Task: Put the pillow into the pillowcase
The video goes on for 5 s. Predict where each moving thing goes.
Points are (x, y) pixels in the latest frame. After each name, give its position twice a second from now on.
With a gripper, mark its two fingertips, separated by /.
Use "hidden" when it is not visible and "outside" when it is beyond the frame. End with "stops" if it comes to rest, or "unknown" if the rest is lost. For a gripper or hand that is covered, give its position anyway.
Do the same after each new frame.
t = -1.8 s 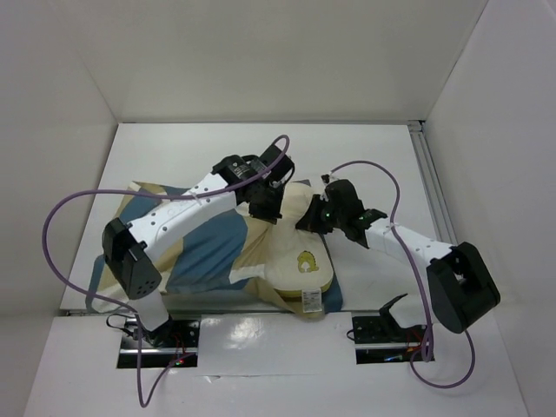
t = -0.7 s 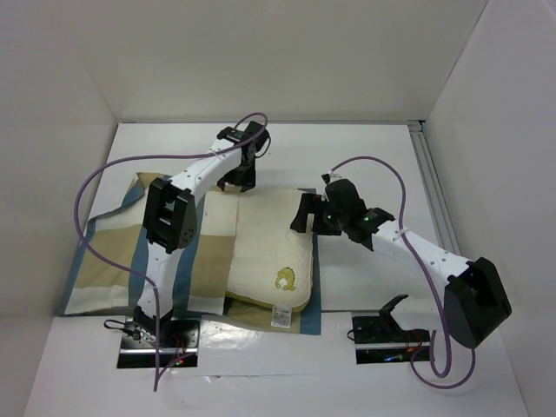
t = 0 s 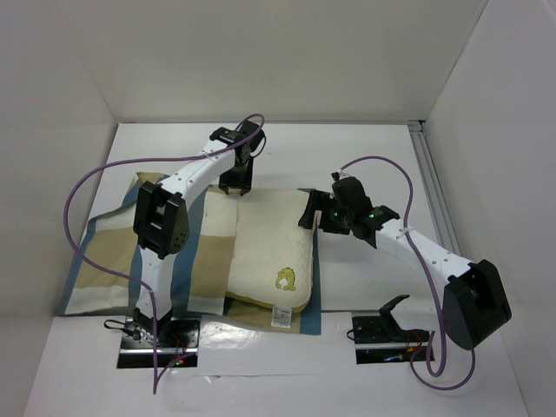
cream pillow with yellow edge: (238, 247) (238, 247) (238, 243) (236, 229) (235, 213) (235, 203) (237, 202) (238, 200) (223, 204) (212, 208) (215, 210)
blue, tan and white checked pillowcase: (193, 253) (193, 253) (195, 248) (208, 226) (223, 202) (218, 195) (218, 195) (218, 195) (198, 207) (186, 215) (187, 216)
robot's left gripper: (227, 193)/(241, 194) (231, 192)/(231, 192) (248, 192)/(248, 192) (264, 167)/(264, 167) (278, 180)/(280, 180) (192, 202)/(218, 193) (195, 270)/(215, 255) (214, 263)/(214, 263) (239, 222)/(239, 222) (236, 265)/(239, 264) (219, 212)/(237, 208)
robot's right gripper: (300, 222)/(325, 226) (299, 222)/(324, 226) (287, 220)/(287, 220) (265, 210)/(265, 210) (285, 214)/(285, 214) (288, 204)/(313, 203) (235, 230)/(260, 213) (243, 236)/(243, 236) (235, 188)/(235, 188) (236, 222)/(236, 222) (274, 197)/(293, 197)

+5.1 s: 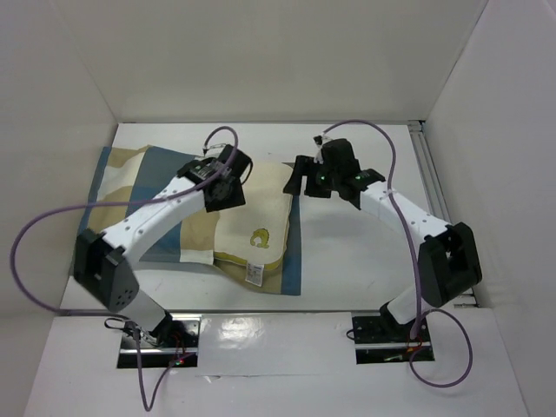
cream pillow with yellow edge: (215, 211) (215, 211) (216, 210) (215, 202) (193, 193) (197, 202) (203, 202) (196, 203) (184, 204) (183, 204) (182, 197)
blue, tan and white checked pillowcase: (187, 216) (187, 216) (187, 214) (189, 203) (177, 166) (190, 191) (193, 190) (189, 191) stops
robot's left gripper: (218, 206)/(236, 202) (205, 182)/(222, 178) (214, 172)/(217, 172) (251, 160)/(251, 160) (255, 172)/(255, 172) (229, 179)/(254, 179) (227, 190)/(250, 187) (218, 209)/(246, 207) (208, 226)/(237, 228) (219, 223)/(219, 223) (219, 204)/(219, 204)
robot's right gripper: (283, 191)/(303, 193) (280, 196)/(300, 201) (277, 196)/(288, 199) (267, 185)/(267, 185) (261, 221)/(261, 221) (240, 231)/(259, 228) (290, 196)/(297, 196) (254, 222)/(271, 219) (270, 213)/(292, 209) (254, 223)/(274, 215) (262, 221)/(262, 221)

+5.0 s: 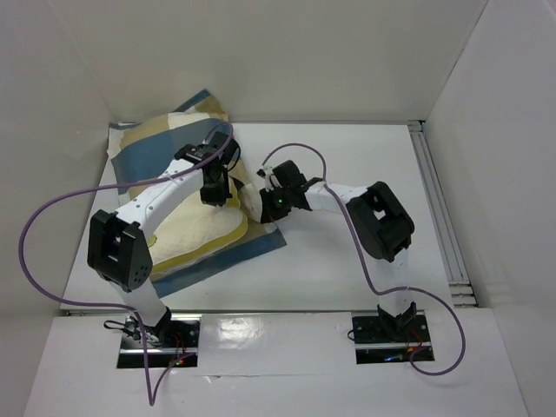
cream pillow with yellow edge: (181, 197) (206, 190) (228, 182) (248, 180) (265, 188) (265, 199) (275, 200) (288, 203) (291, 203) (288, 196) (288, 193)
blue, tan and white checked pillowcase: (185, 191) (215, 193) (237, 187) (255, 186) (267, 193) (266, 194) (276, 196) (287, 203) stops
robot's left gripper: (219, 204)/(219, 204) (236, 198)/(236, 198) (216, 146)/(216, 146) (274, 200)/(274, 200) (281, 205)/(300, 202) (191, 188)/(216, 178) (198, 230)/(218, 223) (215, 228)/(243, 221) (215, 273)/(240, 264) (236, 269)/(259, 263) (253, 258)/(253, 258)
robot's right gripper: (262, 221)/(262, 221) (266, 234)/(266, 234) (241, 177)/(241, 177) (290, 255)/(290, 255) (310, 263)/(330, 257) (288, 213)/(318, 210) (264, 222)/(287, 219) (293, 201)/(320, 201) (271, 242)/(280, 238) (273, 220)/(273, 220) (272, 221)/(272, 221)

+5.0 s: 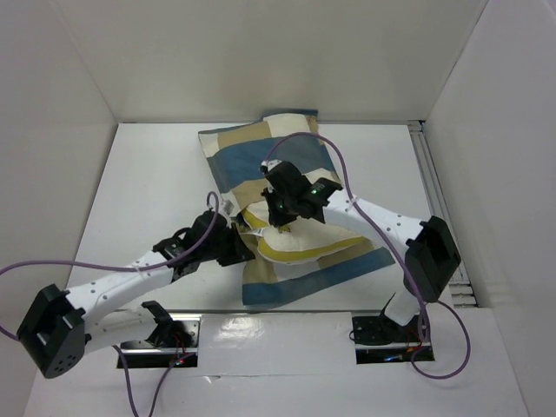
cream pillow with yellow edge: (288, 193) (249, 189) (224, 163) (230, 197) (234, 200) (230, 203) (194, 228) (192, 226) (183, 211) (182, 210) (236, 168)
blue, tan and white checked pillowcase: (287, 202) (244, 188) (214, 173) (220, 202) (225, 206) (223, 209) (194, 226) (194, 226) (191, 220) (189, 218) (242, 175)
robot's left gripper: (254, 255)/(254, 255) (256, 238)/(256, 238) (266, 233)/(266, 233) (246, 271)/(256, 270) (231, 228)/(255, 226) (220, 227)/(244, 222) (226, 224)/(255, 223) (248, 244)/(248, 244) (224, 208)/(224, 208) (226, 211)/(226, 211) (238, 154)/(238, 154)
robot's right gripper: (272, 219)/(272, 219) (249, 209)/(249, 209) (239, 158)/(239, 158) (238, 233)/(239, 232) (286, 188)/(304, 188) (300, 194)/(300, 194) (283, 218)/(305, 219) (296, 222)/(320, 222) (274, 224)/(297, 217) (262, 213)/(262, 213) (275, 167)/(275, 167)

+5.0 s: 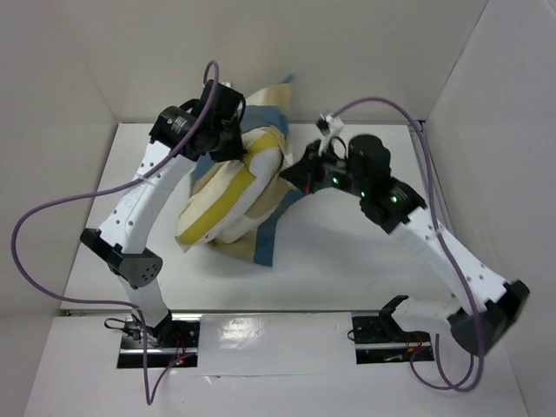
cream pillow with yellow edge: (241, 164) (295, 173) (305, 180) (314, 182) (323, 183) (330, 184) stops
blue, tan and white checked pillowcase: (247, 171) (305, 180) (313, 186) (322, 187) (332, 188) (339, 189) stops
robot's left gripper: (241, 155)/(241, 155) (274, 196)/(274, 196) (268, 202)/(295, 205) (214, 188)/(239, 182) (265, 229)/(281, 231) (215, 218)/(240, 212) (238, 253)/(256, 252) (259, 244)/(259, 244) (218, 217)/(218, 217) (207, 239)/(207, 239) (194, 229)/(194, 229)
robot's right gripper: (278, 174)/(278, 174) (305, 239)/(305, 239) (318, 227)/(346, 227) (299, 217)/(328, 219) (304, 215)/(333, 217) (287, 200)/(315, 198) (294, 195)/(324, 194) (302, 193)/(332, 193) (292, 185)/(321, 184) (257, 209)/(282, 202) (253, 243)/(278, 238)

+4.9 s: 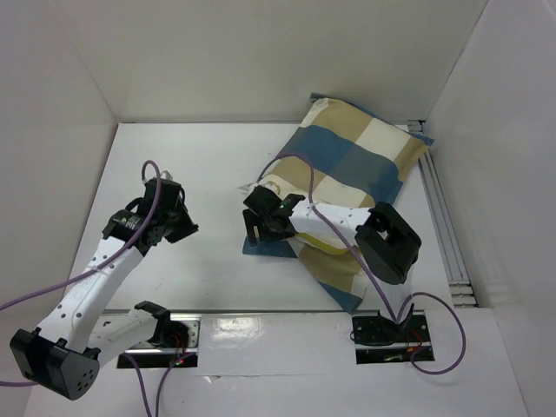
cream pillow with yellow edge: (330, 184) (330, 184) (326, 187) (295, 215) (295, 215) (255, 218) (230, 222) (224, 224) stops
blue, tan and white checked pillowcase: (338, 189) (336, 189) (324, 199) (294, 215) (294, 215) (254, 223) (228, 229) (222, 230) stops
robot's left gripper: (195, 228)/(195, 228) (192, 231)/(192, 231) (171, 204)/(171, 204) (171, 199)/(185, 193) (235, 224)/(249, 222) (242, 256)/(242, 256) (240, 239)/(261, 239) (261, 235)/(288, 245) (264, 239)/(290, 250) (272, 229)/(300, 239) (275, 238)/(291, 245)
robot's right gripper: (254, 243)/(279, 237) (257, 236)/(257, 236) (225, 236)/(225, 236) (207, 285)/(228, 267) (321, 235)/(343, 243) (312, 226)/(319, 227) (315, 171)/(338, 175) (330, 214)/(352, 221) (336, 213)/(358, 221) (337, 212)/(360, 220) (341, 213)/(364, 222)

